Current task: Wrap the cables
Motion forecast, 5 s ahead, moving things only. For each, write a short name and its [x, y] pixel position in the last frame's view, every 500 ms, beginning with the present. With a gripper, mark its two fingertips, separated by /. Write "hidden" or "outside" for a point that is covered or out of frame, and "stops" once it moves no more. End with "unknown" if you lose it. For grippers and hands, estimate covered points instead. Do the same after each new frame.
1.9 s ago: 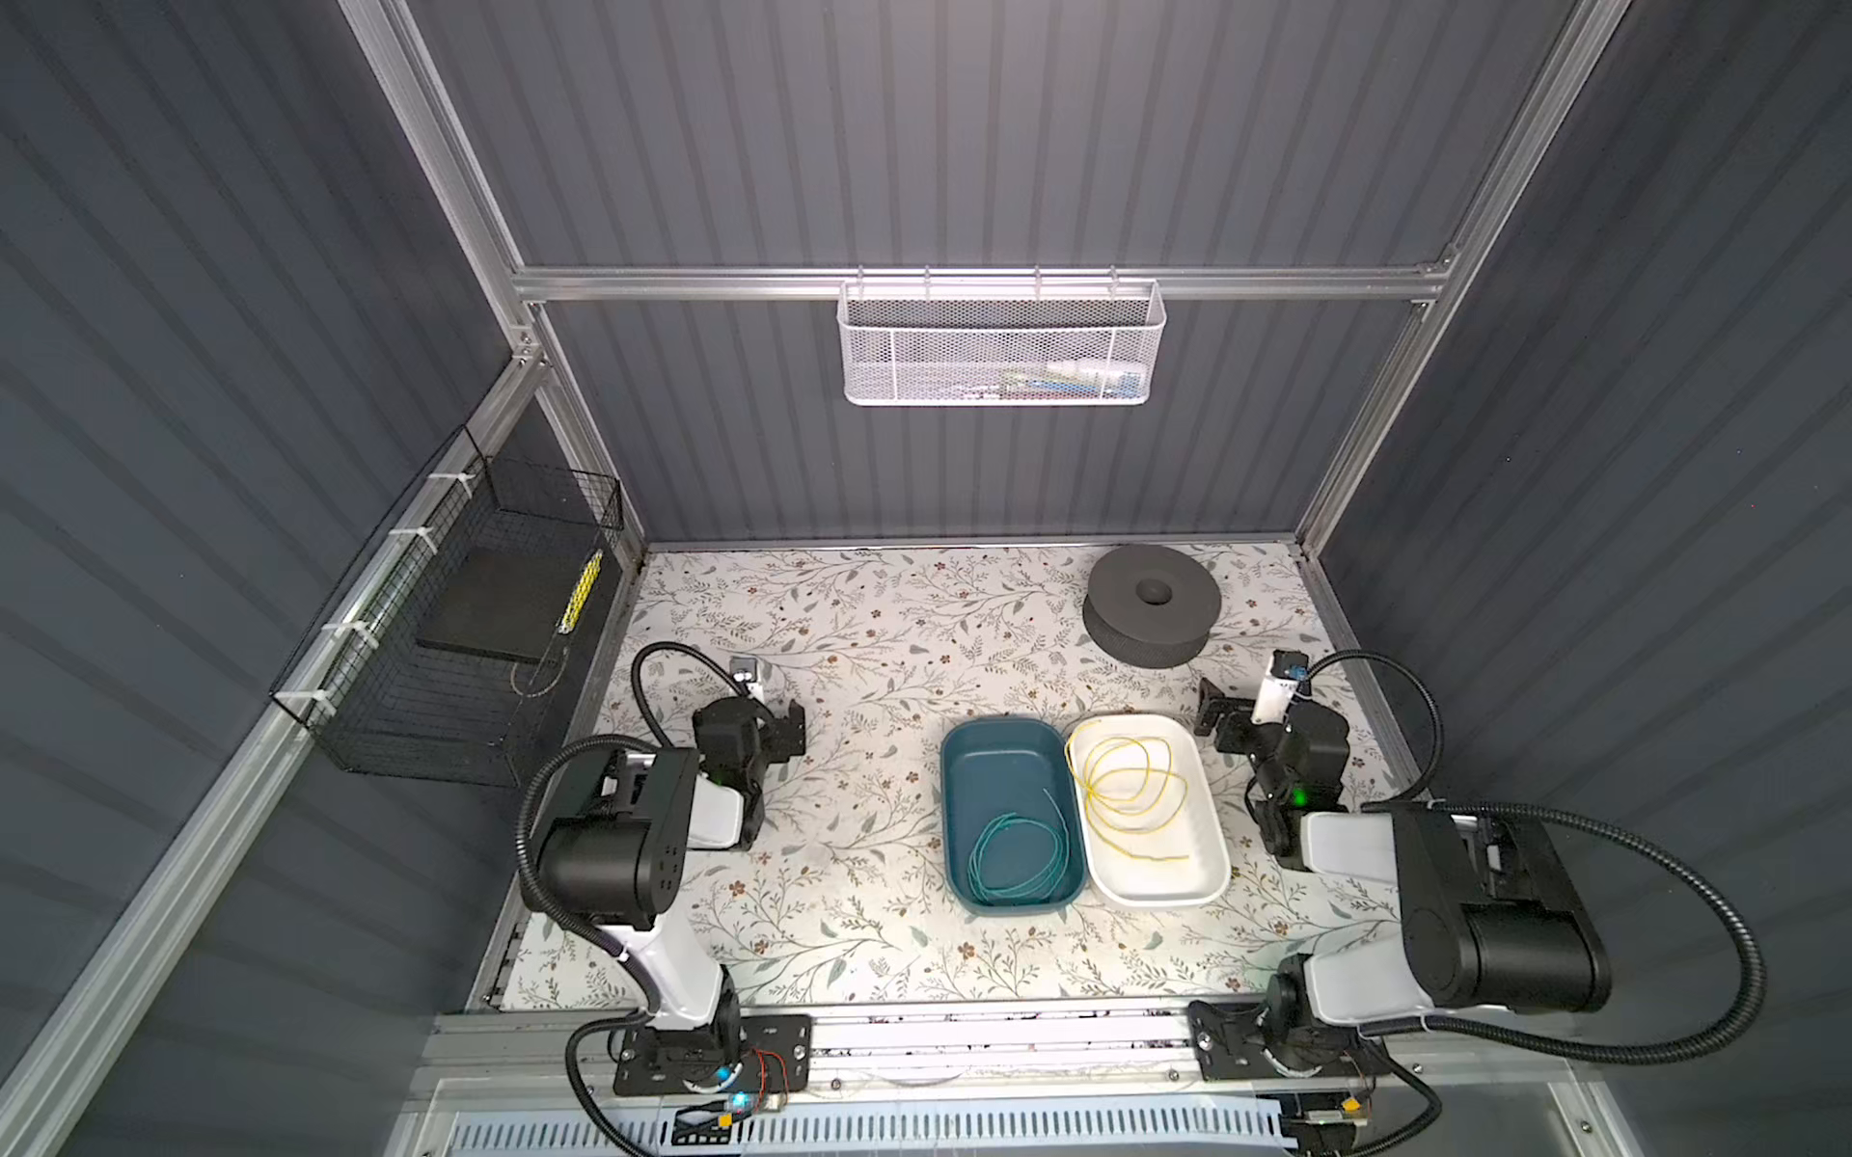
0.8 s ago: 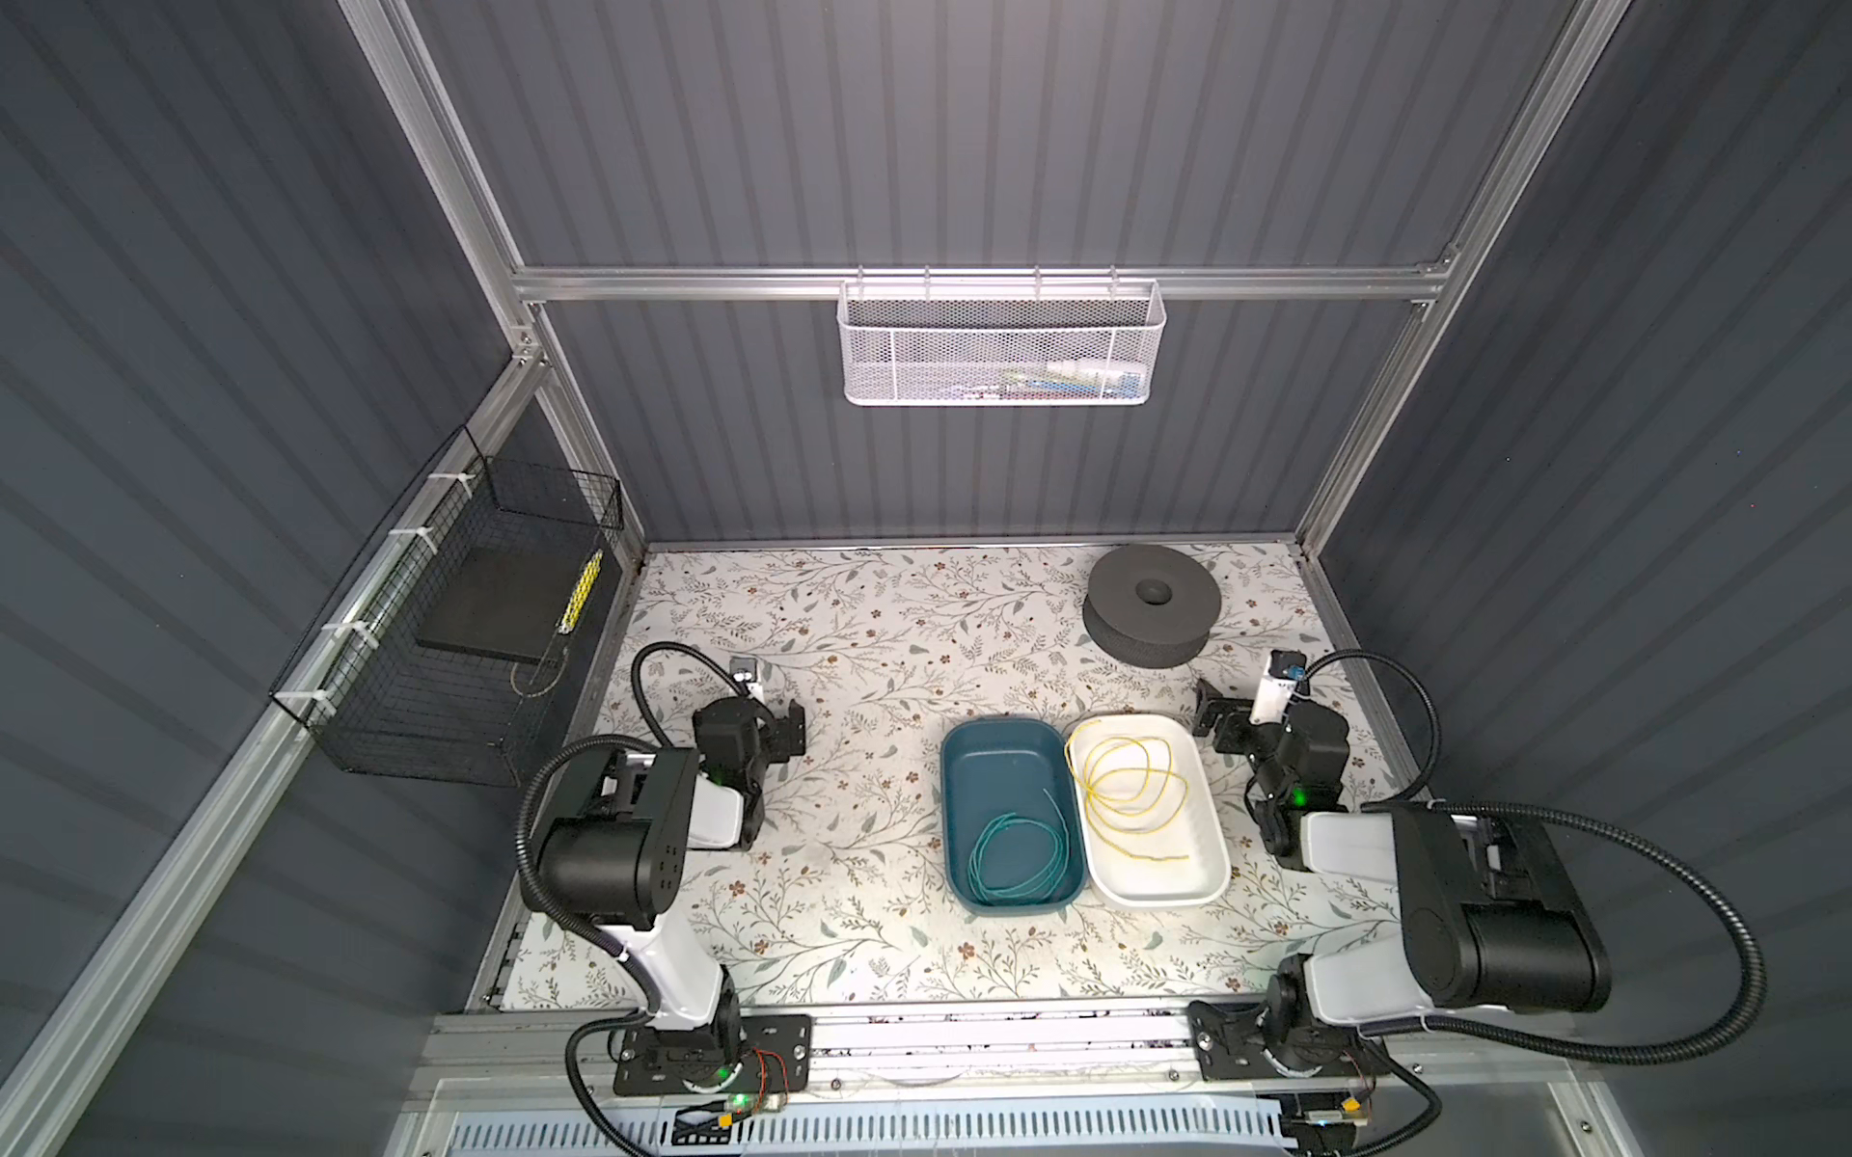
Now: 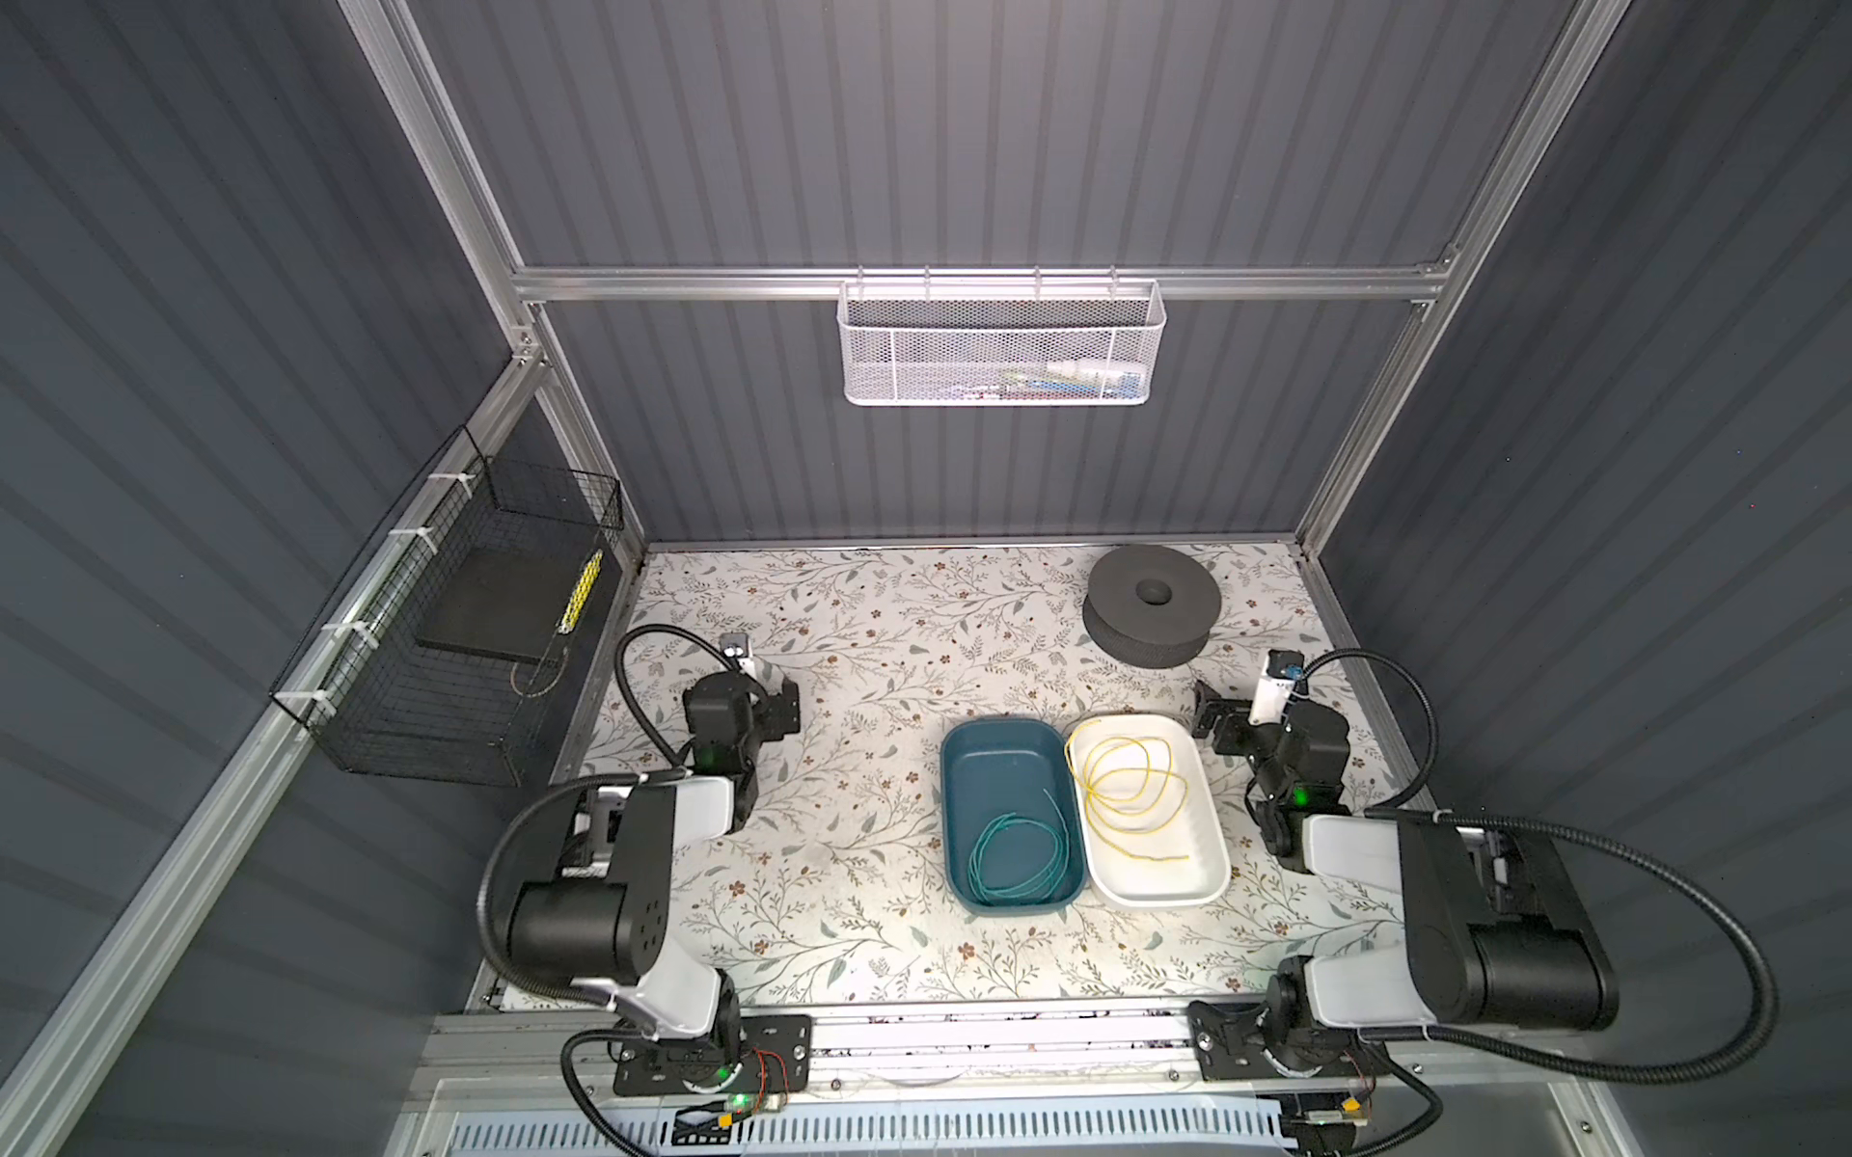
teal plastic bin: [1010, 816] [1010, 816] [1010, 816] [1010, 816] [1010, 816] [1010, 816] [1012, 816] [1014, 815] [1016, 808] [995, 781] [952, 694]
white plastic bin: [1149, 810] [1149, 810] [1149, 810] [1149, 810] [1149, 810] [1149, 810] [1151, 810] [1152, 810] [1152, 807] [1130, 778] [1075, 688]
green cable: [1016, 856] [1016, 856] [1016, 856] [1016, 856] [1016, 856] [1016, 856] [1016, 856] [1016, 855] [1020, 848] [1004, 818] [957, 730]
left gripper: [787, 680]/[796, 686] [715, 567]/[726, 570] [761, 662]/[781, 677] [861, 721]/[873, 733] stops
right gripper: [1198, 683]/[1207, 677] [1273, 547]/[1288, 541] [1166, 723]/[1178, 700] [1105, 818]/[1122, 820] [1078, 827]/[1100, 831] [1066, 830]/[1092, 832] [1069, 845]/[1093, 845] [1074, 853]/[1093, 853] [1074, 851]/[1089, 851] [1052, 821]/[1067, 821] [1002, 731]/[1015, 731]

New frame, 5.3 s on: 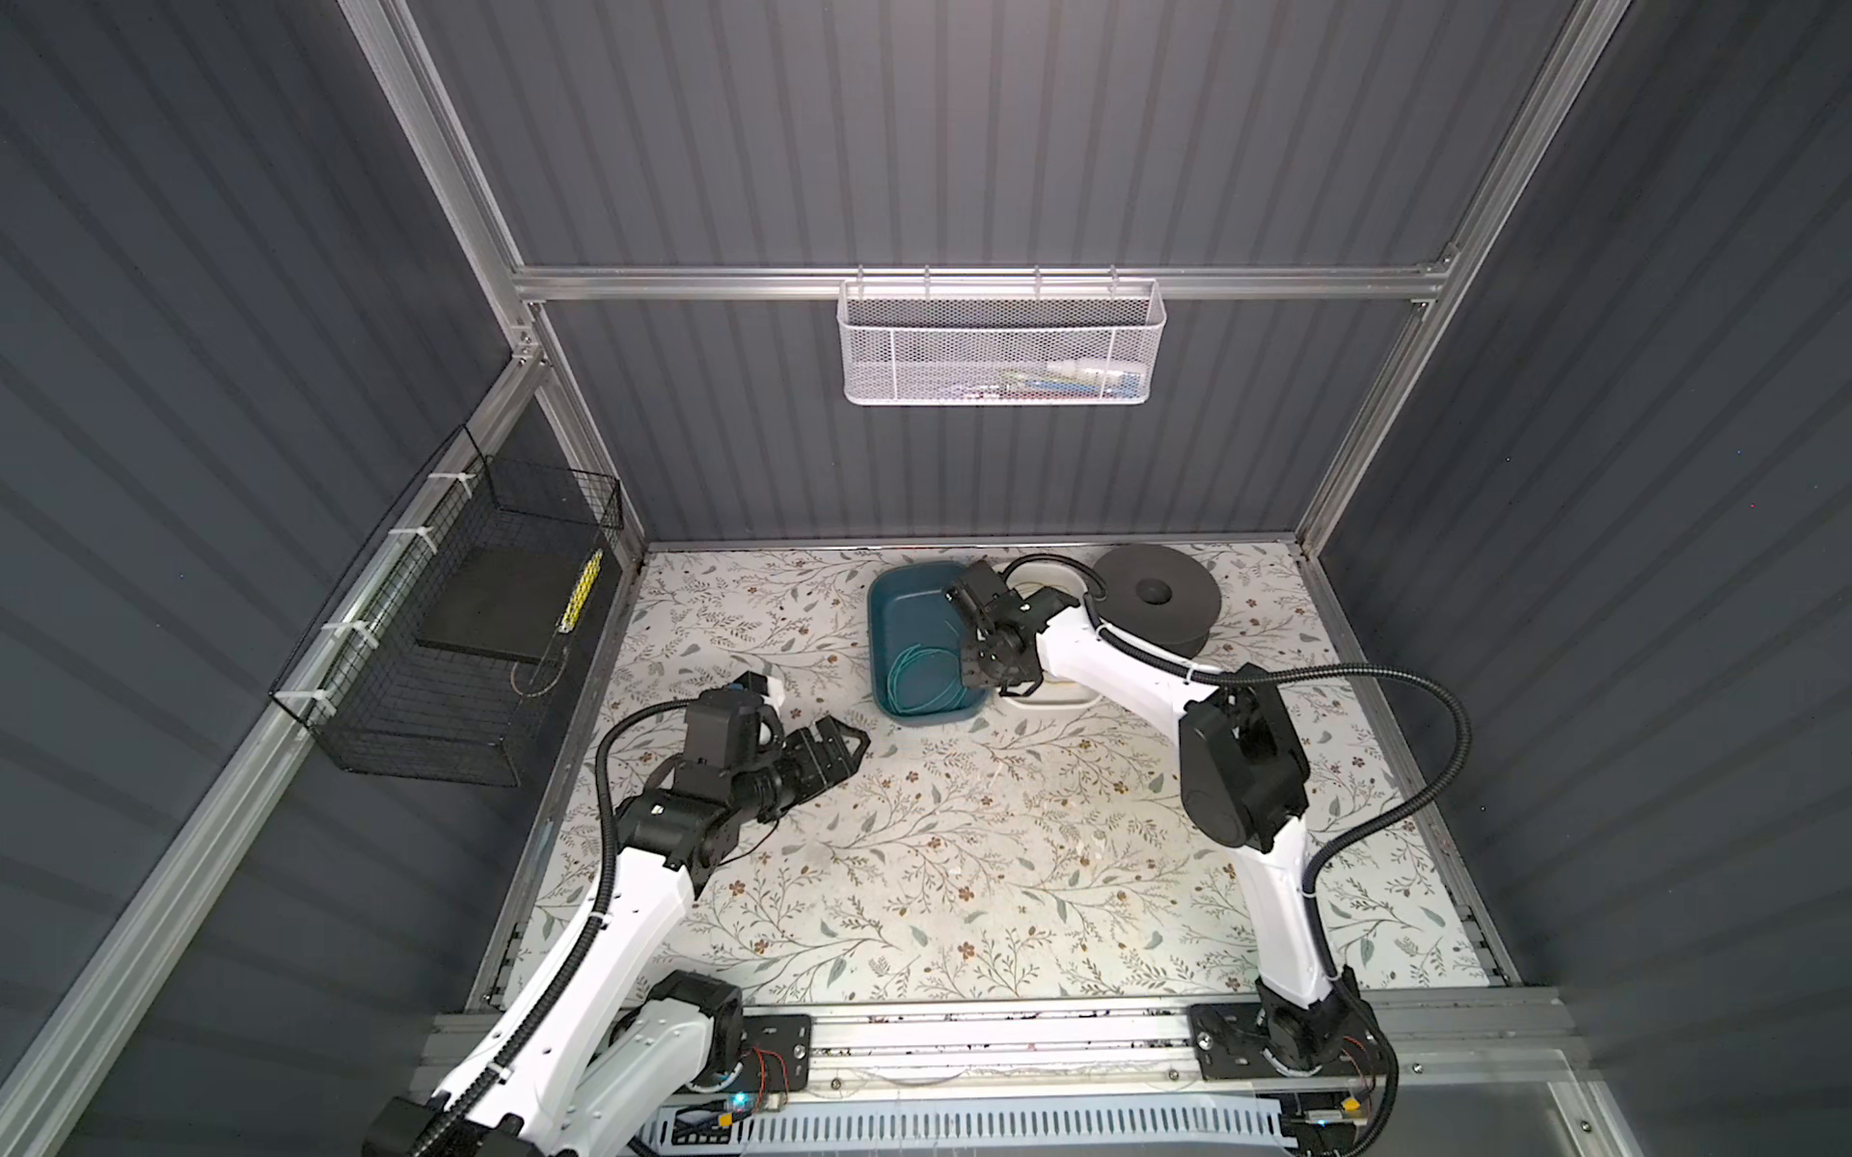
teal plastic bin: [926, 642] [917, 593] stops
white plastic bin: [1042, 633] [1024, 590] stops
green cable: [929, 677] [917, 625] stops
left gripper: [860, 729]/[868, 740] [865, 735]/[874, 746] [871, 720]/[880, 732] [877, 708]/[885, 717] [875, 698]/[884, 708] [883, 679]/[890, 690] [883, 665]/[891, 676] [863, 638]/[873, 652] [857, 640]/[866, 654] [867, 664]/[874, 673] [866, 653]/[875, 661]
right gripper: [972, 677]/[984, 677] [964, 625]/[975, 625] [958, 625]/[969, 625] [964, 592]/[981, 592] [1034, 611]/[1048, 600] [1129, 647]/[1138, 629] [1162, 649]/[1174, 633] [1180, 643]/[1186, 624] [1188, 647]/[1185, 623] stops

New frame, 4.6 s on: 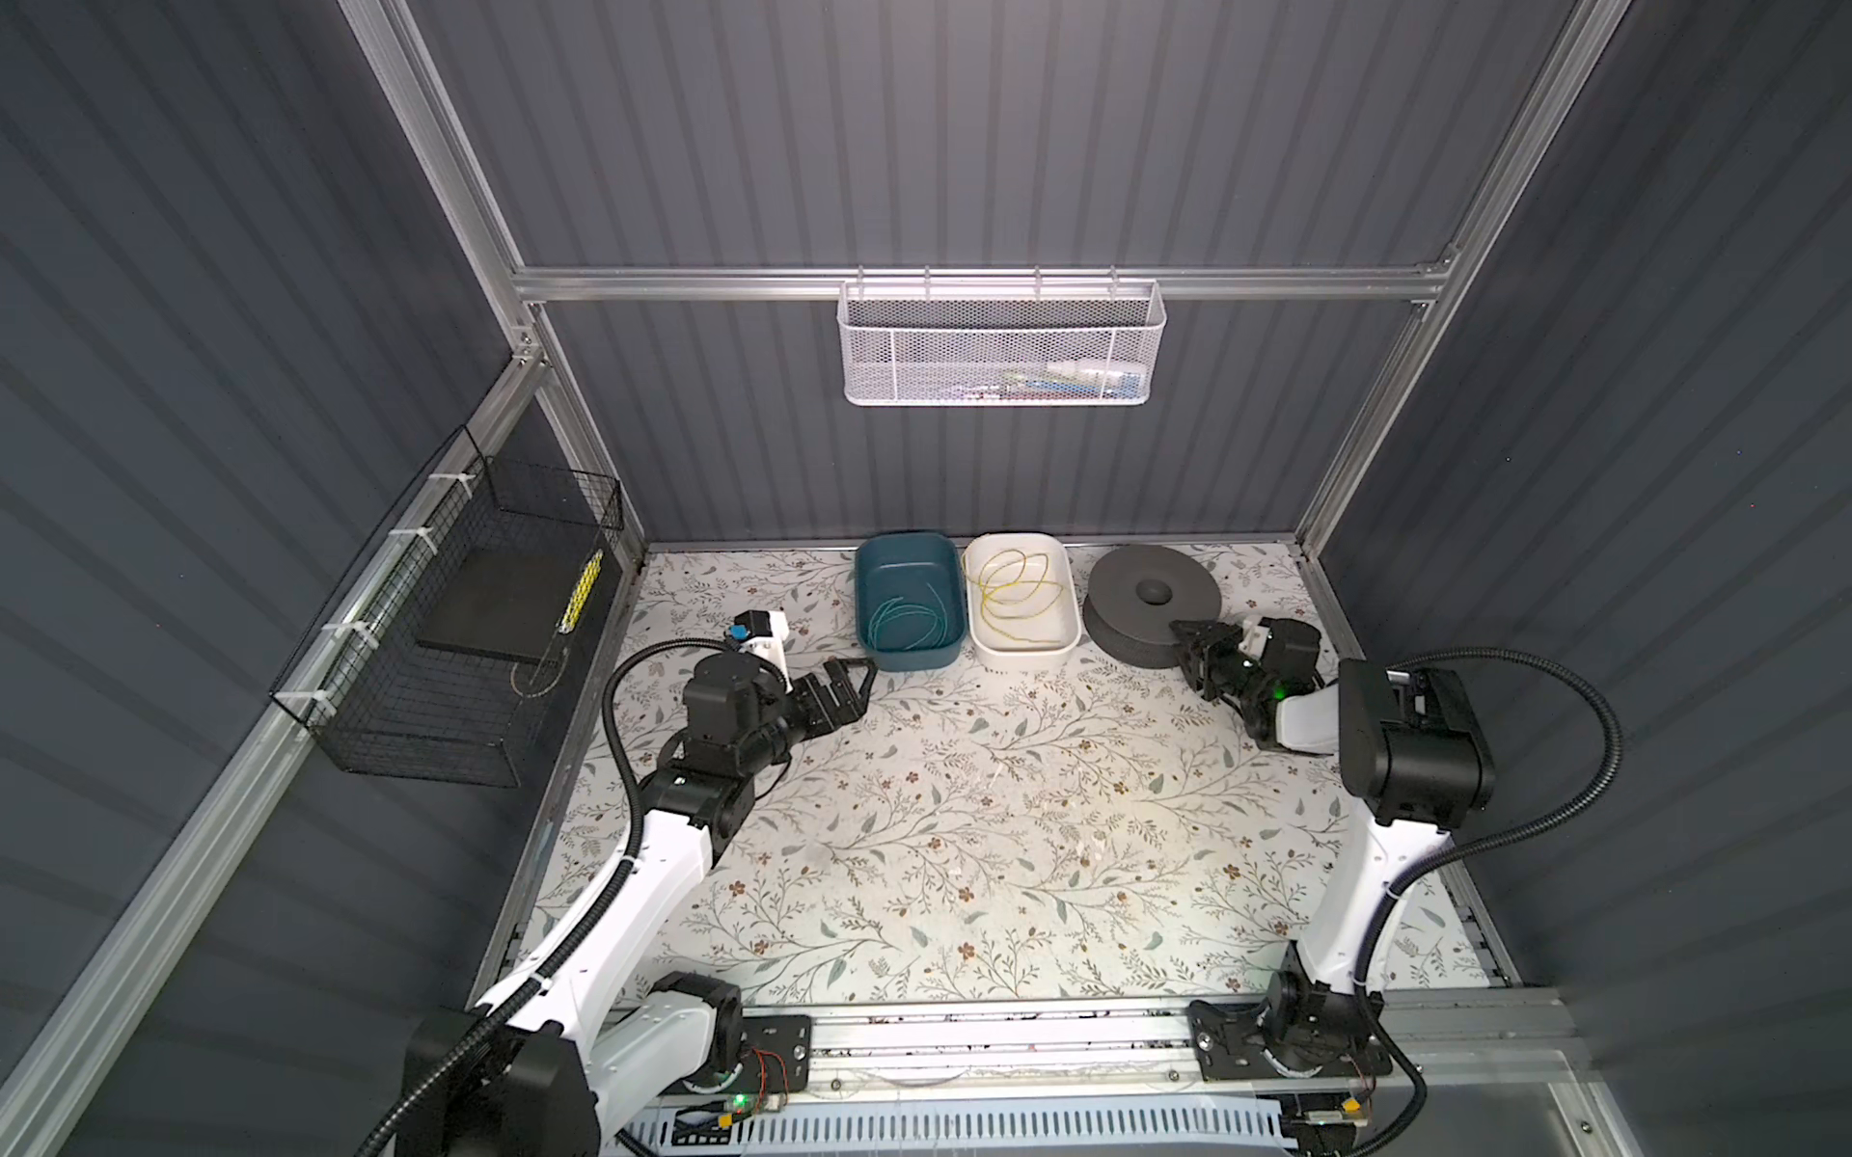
dark grey spool: [1152, 602] [1152, 599] [1163, 587] [1097, 634] [1032, 710] [1000, 769] stops
left gripper: [868, 659]/[877, 668] [865, 651]/[874, 659] [862, 648]/[871, 657] [857, 663]/[865, 672] [848, 682]/[857, 691] [842, 700]/[851, 708] [844, 710]/[853, 718] [845, 723]/[854, 732] [843, 729]/[852, 740] stops
right gripper: [1178, 651]/[1172, 622] [1181, 639]/[1175, 610] [1192, 625]/[1184, 596] [1139, 678]/[1127, 647] [1079, 752]/[1064, 721] [1043, 811]/[1030, 782] [1053, 823]/[1041, 796] [1082, 829]/[1075, 812] [1081, 744]/[1076, 731] [1066, 653]/[1060, 642] [1041, 588]/[1035, 576]

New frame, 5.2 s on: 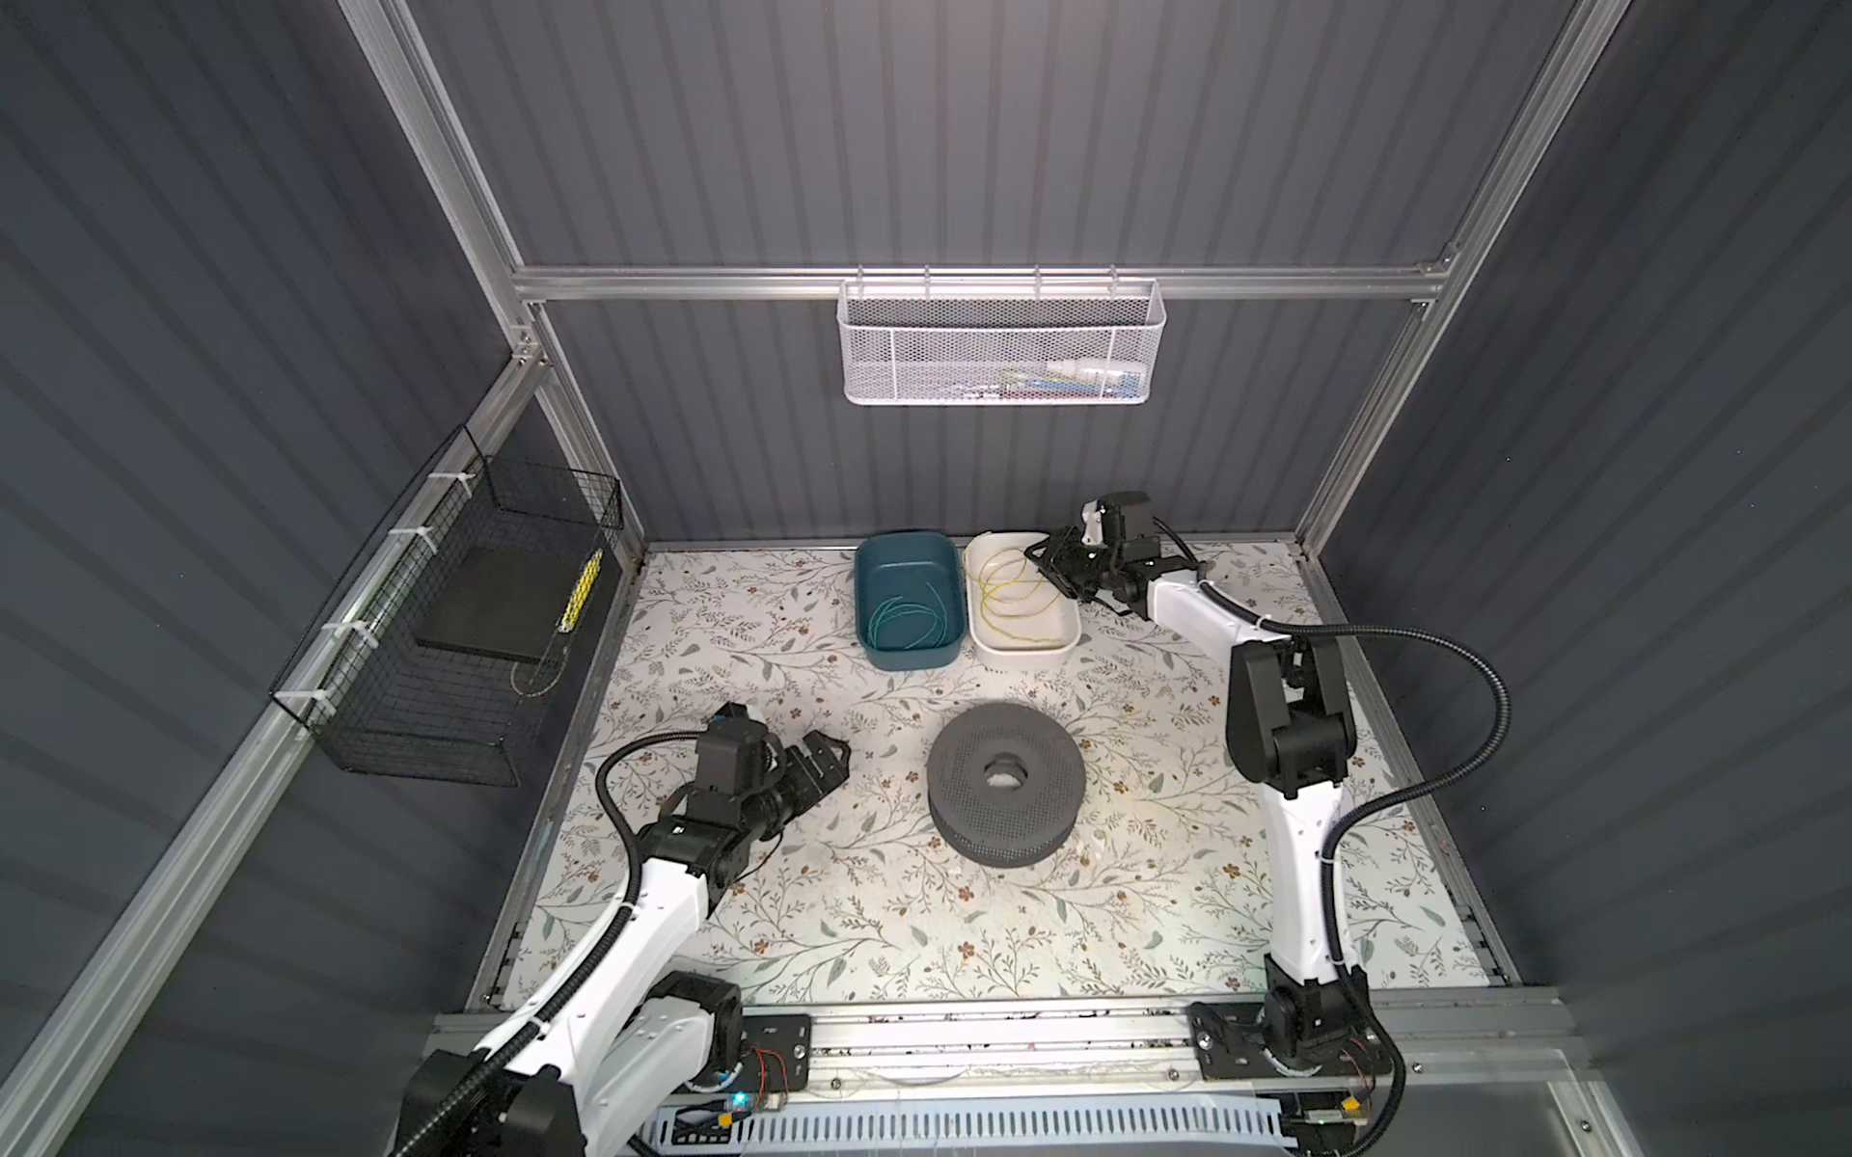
yellow cable: [1016, 587] [1013, 590] [1007, 561] [1013, 590] [1053, 654] [1079, 697] [1079, 694] [1065, 668] [1047, 645] [1053, 636] [1060, 656]
left gripper: [842, 740]/[851, 752] [845, 735]/[854, 746] [848, 729]/[857, 740] [857, 694]/[865, 706] [1013, 686]/[1022, 697] [1022, 659]/[1030, 674] [1022, 665]/[1027, 686] [961, 674]/[969, 703] [909, 665]/[917, 677] [883, 622]/[894, 628] [1005, 678]/[1013, 687]
right gripper: [1030, 561]/[1024, 550] [1022, 573]/[1016, 564] [1024, 547]/[1019, 541] [1036, 578]/[1030, 573] [1071, 671]/[1068, 662] [1088, 712]/[1082, 703] [1088, 712]/[1082, 703] [1082, 680]/[1085, 671] [1065, 659]/[1071, 651] [1077, 648]/[1079, 639] [1080, 674]/[1083, 665]

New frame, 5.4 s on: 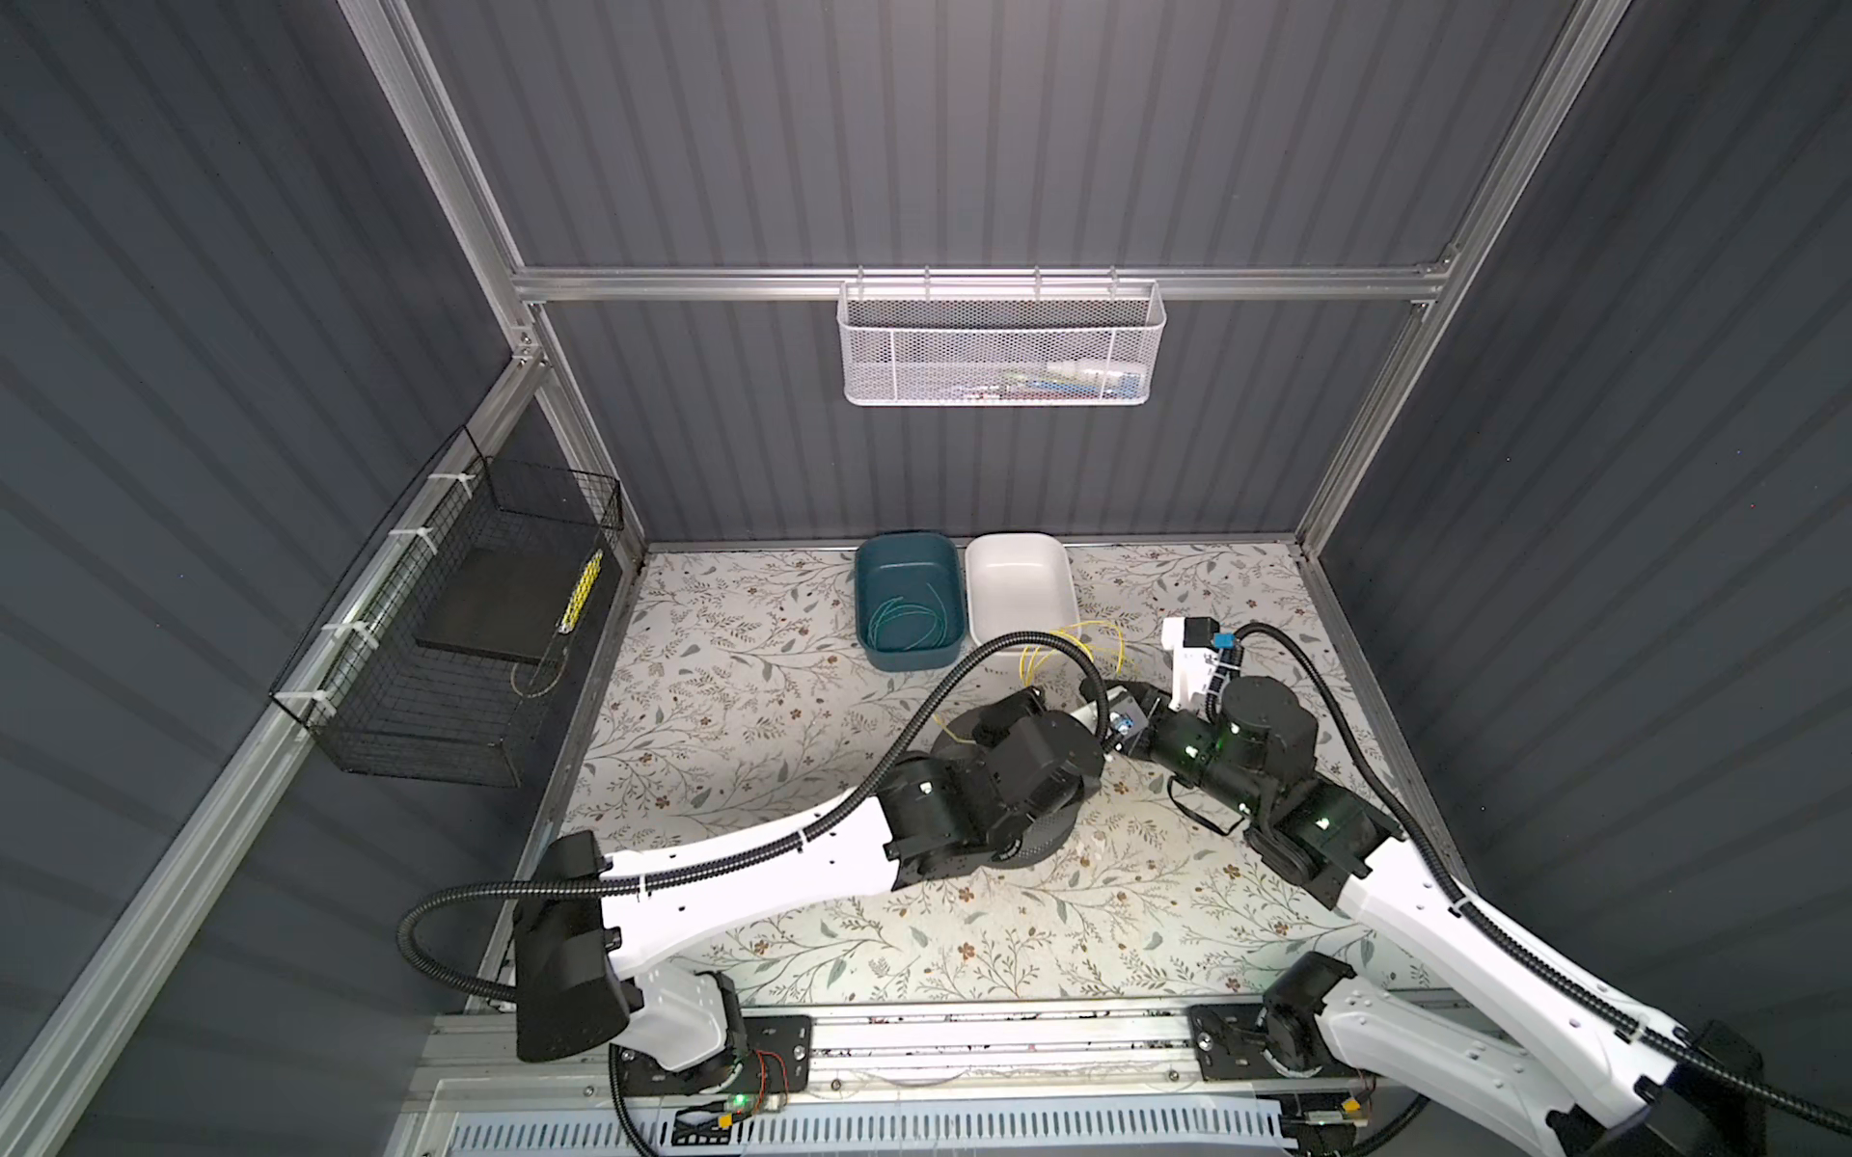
yellow cable: [1065, 671] [1059, 675] [1054, 683] [1050, 694] [1050, 688] [1050, 686] [1057, 672] [1112, 636] [1194, 612] [1201, 619] [1181, 613]
left gripper: [1102, 723]/[1108, 735] [1084, 721]/[1092, 733] [1071, 723]/[1080, 735] [1062, 729]/[1071, 740] [1056, 723]/[1064, 734] [1053, 720]/[1062, 732] [1050, 720]/[1058, 732] [1028, 739]/[1037, 751] [1017, 759]/[1026, 770] [1024, 764]/[1033, 775] [915, 717]/[926, 726]
right gripper: [1082, 694]/[1085, 686] [1086, 696]/[1089, 688] [1087, 697]/[1090, 688] [1085, 697]/[1088, 688] [1085, 693]/[1088, 684] [1083, 688]/[1086, 679] [1084, 679]/[1087, 670] [1150, 643]/[1154, 634] [1244, 599]/[1250, 591] [1259, 587]/[1265, 579] [1238, 593]/[1244, 584]

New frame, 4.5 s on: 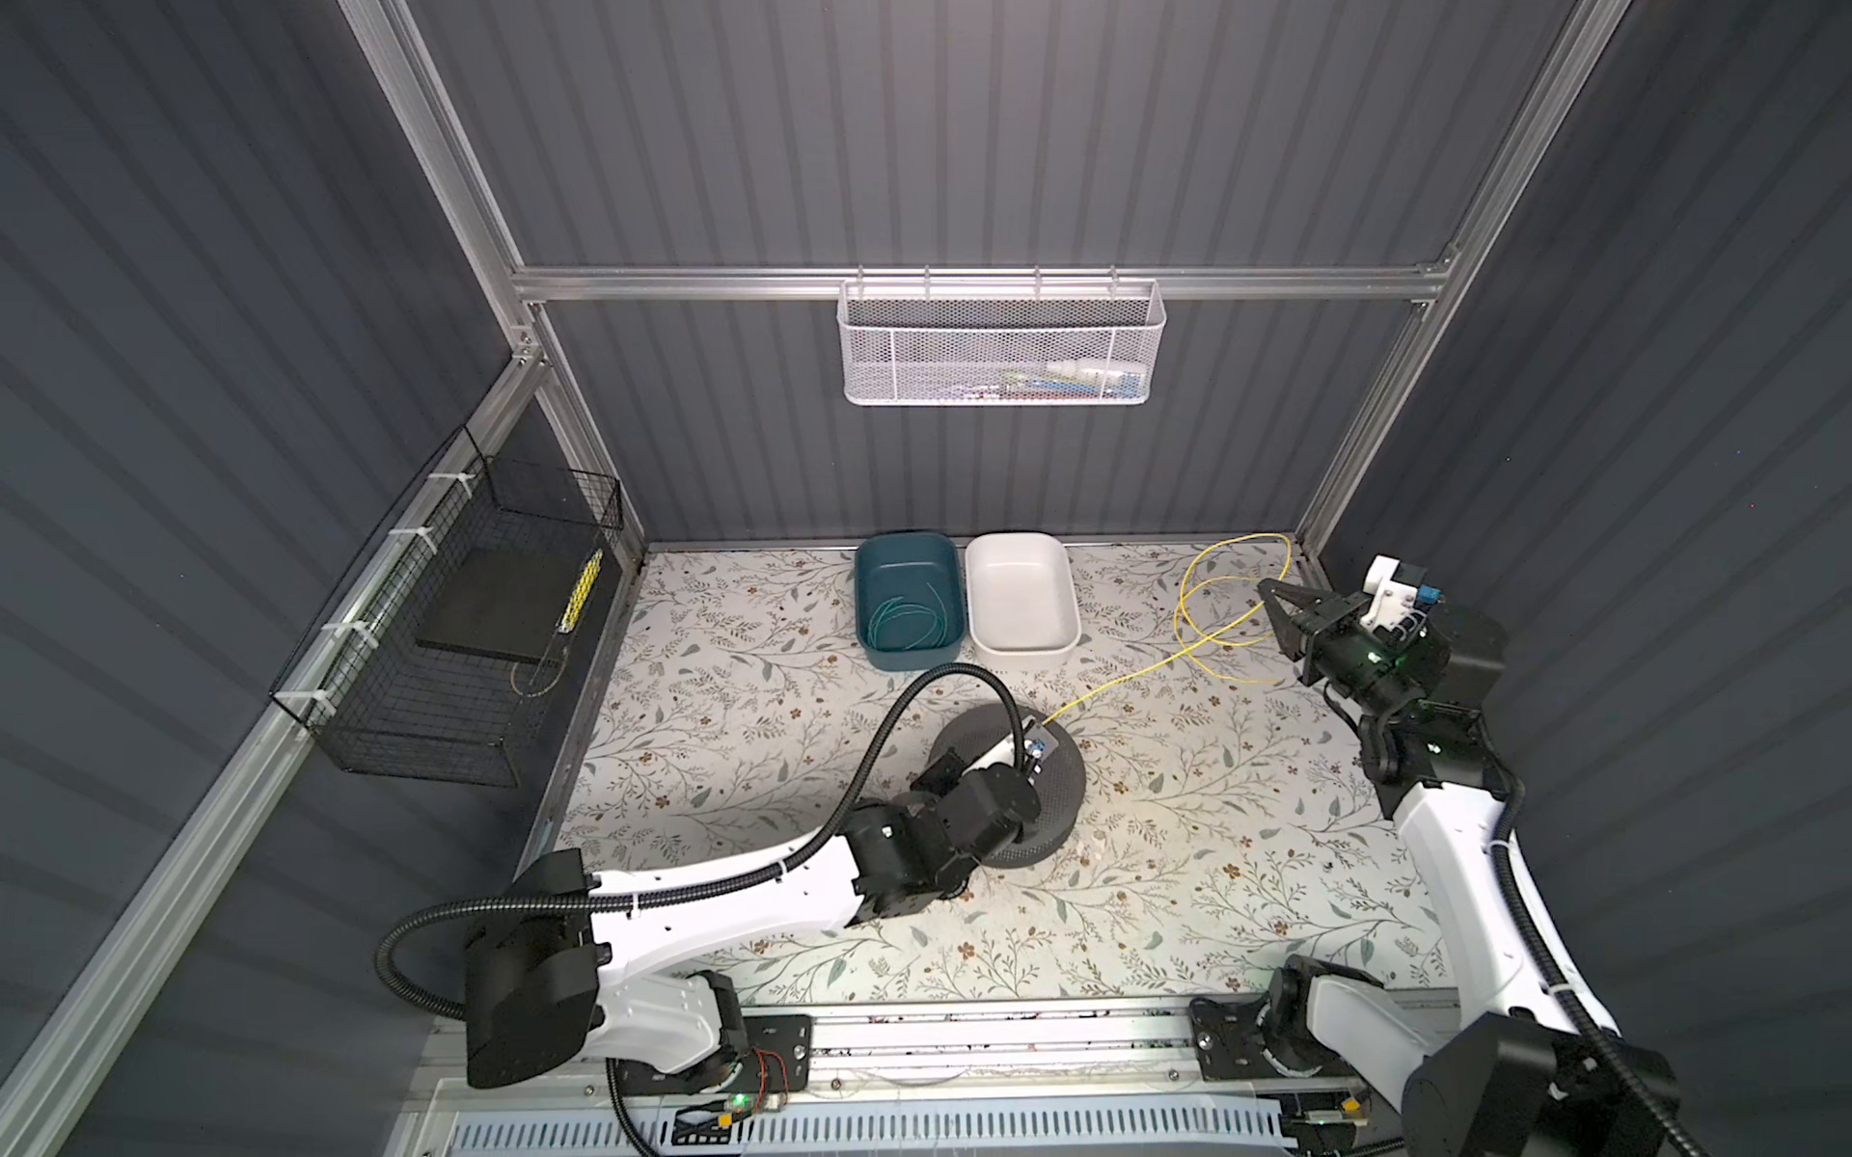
yellow cable: [1201, 619] [1181, 613] [1146, 629] [1113, 641] [1087, 650] [1071, 662] [1060, 679] [1066, 678] [1078, 668] [1111, 645] [1158, 627]
left gripper: [1024, 764]/[1033, 775] [915, 717]/[926, 726] [917, 665]/[931, 671] [1025, 659]/[1037, 668] [1115, 670]/[1124, 681] [1110, 680]/[1119, 691] [1096, 684]/[1105, 696] [1095, 679]/[1103, 691] [1092, 673]/[1101, 685] [1063, 688]/[1074, 702] [1034, 712]/[1044, 725]
right gripper: [1259, 587]/[1265, 578] [1238, 593]/[1244, 584] [1184, 604]/[1190, 596] [1152, 636]/[1159, 624] [1135, 661]/[1144, 645] [1135, 655]/[1144, 638] [1141, 642]/[1150, 628] [1132, 657]/[1141, 644] [1129, 657]/[1136, 647] [1186, 626]/[1192, 617] [1281, 581]/[1289, 574]

